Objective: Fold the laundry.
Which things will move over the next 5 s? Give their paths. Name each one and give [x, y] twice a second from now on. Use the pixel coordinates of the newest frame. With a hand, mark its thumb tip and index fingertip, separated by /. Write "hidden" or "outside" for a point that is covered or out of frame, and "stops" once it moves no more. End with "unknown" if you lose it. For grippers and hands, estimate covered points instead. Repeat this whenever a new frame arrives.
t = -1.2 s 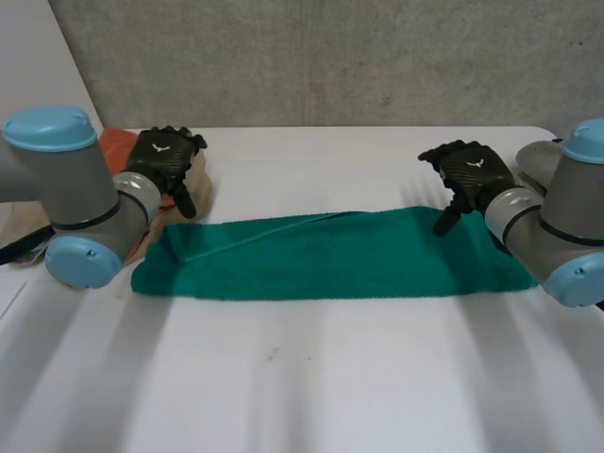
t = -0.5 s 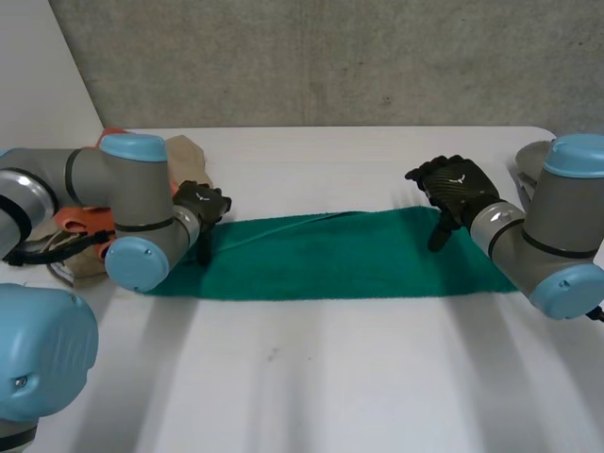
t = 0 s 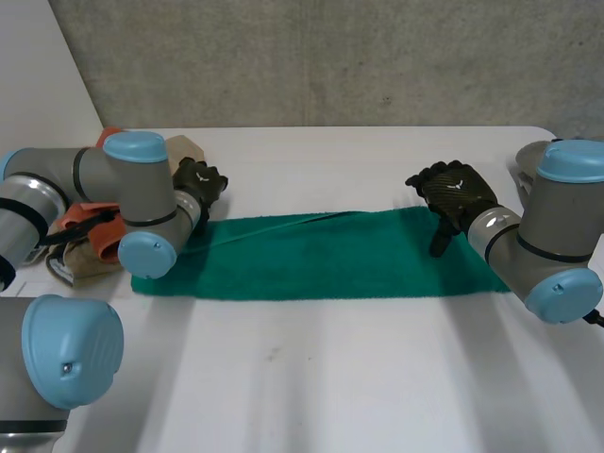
green towel: [340, 256] [340, 256] [339, 255] [323, 242] [298, 217] [267, 167] [293, 185] [281, 140] [294, 187] [306, 228] [302, 225]
left robot hand: [198, 234]/[225, 186] [206, 241]/[225, 202] [211, 240]/[225, 212] [194, 199]/[210, 173] [171, 144]/[190, 110] [160, 46]/[176, 19] [151, 68]/[170, 33] [118, 49]/[135, 23] [144, 152]/[158, 126] [152, 214]/[165, 191] [144, 208]/[158, 186]
right robot hand: [435, 254]/[408, 183] [439, 252]/[411, 182] [443, 250]/[415, 180] [432, 245]/[403, 181] [431, 205]/[403, 155] [511, 29]/[498, 17] [391, 227]/[365, 171] [469, 42]/[459, 25] [472, 190]/[456, 175] [455, 270]/[435, 235] [467, 275]/[445, 240]

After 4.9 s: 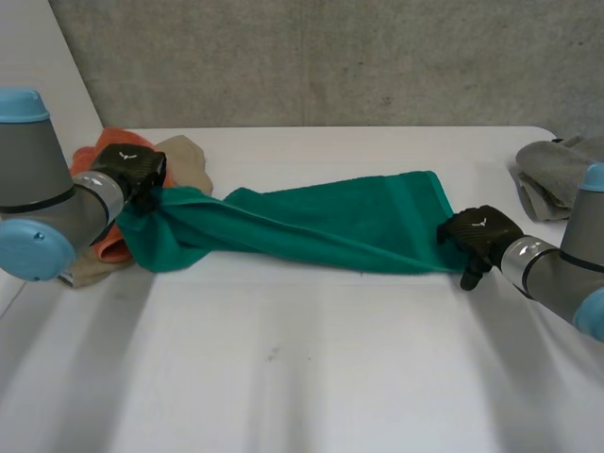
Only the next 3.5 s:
green towel: [302, 226] [322, 247] [334, 270] [332, 277] [332, 231] [328, 111] [329, 112] [338, 225]
left robot hand: [145, 208]/[159, 186] [139, 255]/[156, 233] [150, 268]/[166, 245] [162, 251]/[176, 229] [159, 188]/[173, 166] [149, 69]/[163, 47] [152, 130]/[167, 109] [170, 266]/[188, 243]
right robot hand: [466, 286]/[441, 241] [512, 298]/[486, 273] [529, 303]/[495, 271] [516, 308]/[478, 263] [524, 234]/[494, 191] [542, 58]/[531, 35] [547, 123]/[531, 100] [537, 256]/[512, 228]

